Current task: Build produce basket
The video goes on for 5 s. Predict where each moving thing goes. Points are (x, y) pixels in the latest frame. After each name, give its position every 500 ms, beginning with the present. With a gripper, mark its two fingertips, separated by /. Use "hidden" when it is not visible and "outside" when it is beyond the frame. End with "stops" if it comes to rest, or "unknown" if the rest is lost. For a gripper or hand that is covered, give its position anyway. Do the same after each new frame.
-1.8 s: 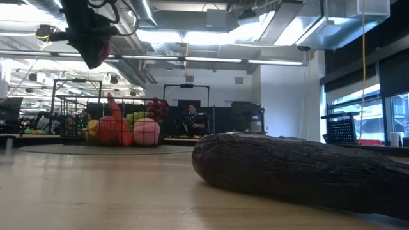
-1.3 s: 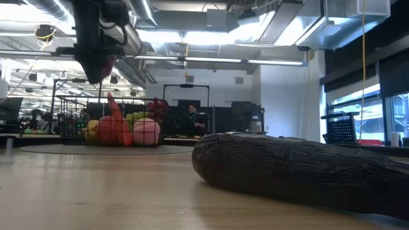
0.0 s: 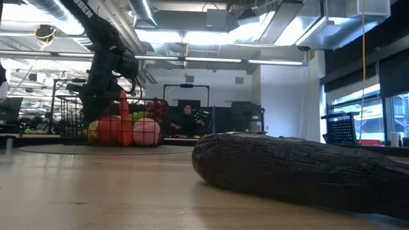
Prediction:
dark red sweet potato: (88, 122) (84, 126) stops
dark purple eggplant: (310, 172) (310, 172) (310, 172) (310, 172) (310, 172) (310, 172) (310, 172) (307, 171) (302, 168) (296, 165) (260, 137)
robot's left gripper: (89, 121)/(92, 122) (88, 119)/(92, 121) (93, 95)/(99, 96) (108, 61)/(111, 58) (88, 50)/(86, 46) (86, 46)/(83, 41) (80, 39)/(76, 33) stops
robot's right gripper: outside outside outside (228, 2)/(228, 12) outside/(271, 4) outside outside/(391, 53) (388, 91)/(365, 139) (356, 156)/(343, 177) (338, 197)/(332, 204) (283, 182)/(286, 186)

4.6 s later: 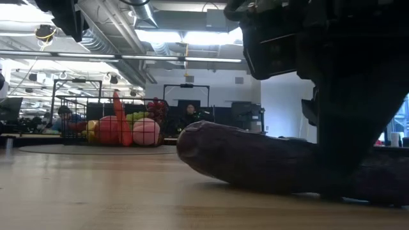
dark purple eggplant: (295, 164) (251, 130) (209, 93) (171, 43) (148, 52) (141, 66) (136, 78) (131, 90) (132, 98) (132, 106) (133, 112)
robot's left gripper: (81, 39)/(77, 33) (81, 39)/(77, 33) (84, 41)/(80, 36) (106, 31)/(106, 29) (109, 30)/(111, 28) (109, 29)/(112, 28) (110, 29)/(112, 27) (110, 29)/(112, 27) (110, 29)/(112, 27) (105, 33)/(106, 31) (51, 33)/(46, 25)
robot's right gripper: (332, 204)/(329, 208) (271, 173)/(274, 177) (213, 88)/(218, 92) (170, 41)/(173, 44) (147, 53)/(149, 55) (133, 83)/(134, 85) (133, 98)/(135, 99) (134, 100)/(136, 102) (135, 101)/(139, 104) (134, 75)/(136, 79) (152, 32)/(152, 38)

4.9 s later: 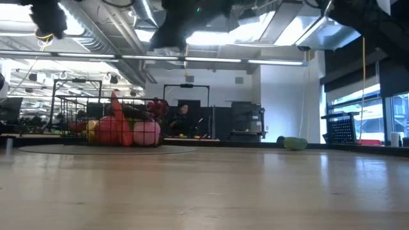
robot's left gripper: (64, 37)/(61, 30) (8, 22)/outside outside outside outside outside outside outside outside outside outside
robot's right gripper: (149, 42)/(150, 47) outside/(158, 6) outside outside outside outside stops

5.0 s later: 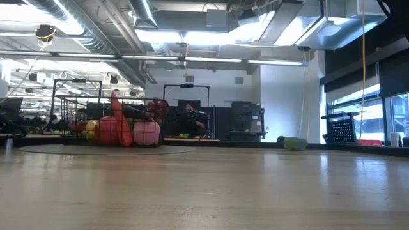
large green vegetable: hidden hidden hidden hidden hidden hidden hidden (99, 56) (107, 65) (89, 82) (89, 96)
robot's left gripper: outside outside outside outside outside outside outside (116, 60)/(121, 54) (118, 63)/(124, 61) (99, 79)/(105, 80) (99, 98)/(105, 99)

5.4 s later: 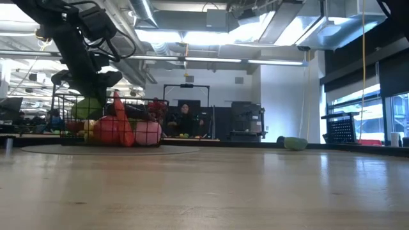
large green vegetable: (89, 107) (89, 107) (88, 110) (88, 121) stops
robot's left gripper: (99, 102)/(105, 103) (99, 102)/(105, 103) (97, 103)/(105, 104) (97, 102)/(106, 104) (113, 69)/(120, 68) (124, 61)/(124, 57) (124, 58)/(123, 54) (133, 49)/(132, 45) (140, 42)/(139, 38) stops
robot's right gripper: outside outside outside outside outside outside (203, 24)/(210, 27) (242, 61)/(250, 63) (256, 75)/(263, 74) stops

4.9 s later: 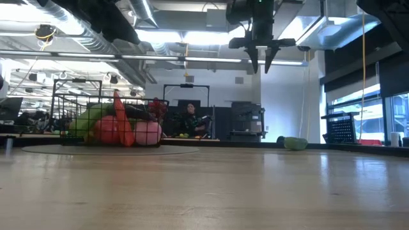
small green cucumber: (295, 143) (295, 143) (295, 143) (295, 143) (295, 143) (295, 143) (293, 144) (287, 144) (284, 144) (282, 144) (281, 144)
robot's right gripper: (255, 74)/(264, 74) (257, 76)/(266, 76) (263, 92)/(273, 91) (272, 110)/(292, 106) (280, 129)/(302, 124) (280, 144)/(302, 142) (283, 146)/(297, 146) (283, 146)/(293, 146) (278, 145)/(289, 146) (278, 145)/(287, 145) (271, 145)/(278, 146)

